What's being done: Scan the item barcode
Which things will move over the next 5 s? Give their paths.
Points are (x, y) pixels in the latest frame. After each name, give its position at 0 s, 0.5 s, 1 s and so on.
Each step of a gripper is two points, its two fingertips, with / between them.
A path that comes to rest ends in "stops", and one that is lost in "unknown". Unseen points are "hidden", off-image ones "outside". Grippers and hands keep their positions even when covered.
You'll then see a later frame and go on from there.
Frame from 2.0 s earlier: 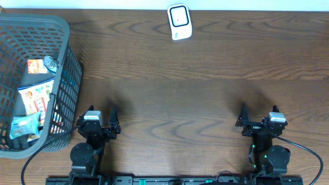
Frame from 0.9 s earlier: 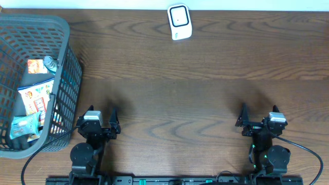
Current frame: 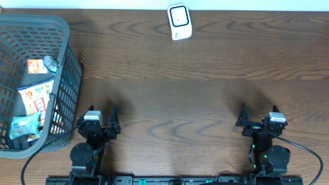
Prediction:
robot's left gripper: (98, 104)/(119, 107) (98, 104)/(119, 107) (102, 104)/(122, 108) (103, 92)/(124, 98) (99, 86)/(122, 93) (53, 59)/(87, 55) (11, 66)/(39, 46) (29, 70)/(53, 51) (33, 68)/(55, 51) (41, 70)/(62, 54) (54, 68)/(65, 60)

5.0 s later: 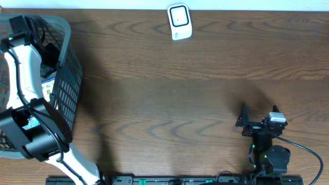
blue mouthwash bottle: (57, 71) (54, 69) (44, 55) (112, 56) (160, 78) (174, 87) (179, 93) (184, 97) stops
robot's left gripper: (54, 68)/(65, 60) (49, 65)/(56, 60) (22, 52)/(31, 45) (108, 49)/(117, 47) (159, 68)/(167, 68) (183, 77)/(190, 78) (172, 77)/(188, 79) (160, 81)/(181, 84) (131, 48)/(160, 51) (28, 56)/(61, 41) (9, 89)/(30, 65)

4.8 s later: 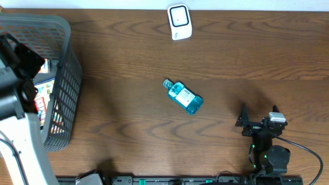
yellow snack bag: (41, 108) (41, 108) (41, 108) (42, 107) (33, 99) (21, 89) (19, 66) (75, 60) (125, 77) (148, 88) (157, 89)
teal wipes packet: (25, 125) (25, 125) (24, 126) (24, 126) (25, 123) (26, 119) stops
robot's left gripper: (5, 76)/(30, 52) (25, 96)/(45, 76) (45, 113)/(66, 98) (42, 113)/(63, 100) (49, 106)/(50, 105) (26, 81)/(27, 80) (6, 54)/(7, 53) (96, 49)/(97, 49) (132, 76)/(132, 76) (153, 88)/(153, 88) (151, 90)/(166, 81)

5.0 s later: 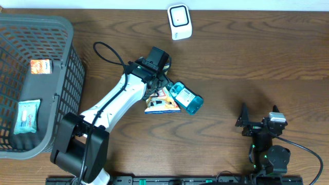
robot's left gripper: (151, 90)/(166, 81) (142, 80)/(164, 70) (84, 45)/(114, 33) outside/(22, 37) (2, 84)/(21, 58) (22, 109)/(39, 86) (29, 122)/(43, 101) (26, 116)/(41, 96) (30, 117)/(45, 98) (39, 110)/(39, 109) (19, 94)/(19, 93)

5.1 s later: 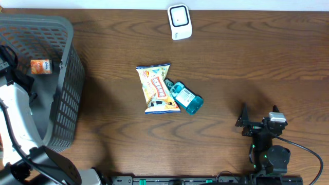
teal wipes packet: hidden (52, 80) (56, 85) (58, 88) (60, 88) (60, 88) (58, 86) (35, 73) (38, 52) (98, 43) (184, 59)
small orange pack: (41, 67) (41, 67) hidden hidden hidden hidden hidden (40, 76) (40, 76) hidden (40, 76)
robot's left gripper: (20, 91)/(21, 90) (33, 64)/(33, 63) (29, 83)/(49, 64) (43, 82)/(68, 74) (53, 84)/(77, 79) (57, 84)/(77, 80) (65, 80)/(67, 79) (36, 75)/(37, 74) (29, 54)/(31, 53) (106, 42)/(107, 42) (191, 61)/(192, 62)

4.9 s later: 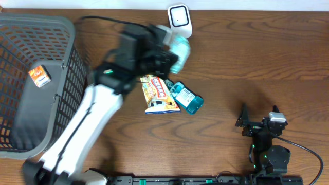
teal wipes packet: (178, 54) (208, 79) (215, 90) stops
robot's left gripper: (180, 57)/(181, 58) (212, 81)/(213, 82) (211, 83)/(218, 89) (209, 70)/(222, 82) (160, 38)/(184, 50) (70, 26)/(105, 27) (6, 54)/(36, 37) (4, 81)/(24, 60) (21, 90)/(41, 74) (29, 90)/(50, 78) (33, 86)/(54, 76)

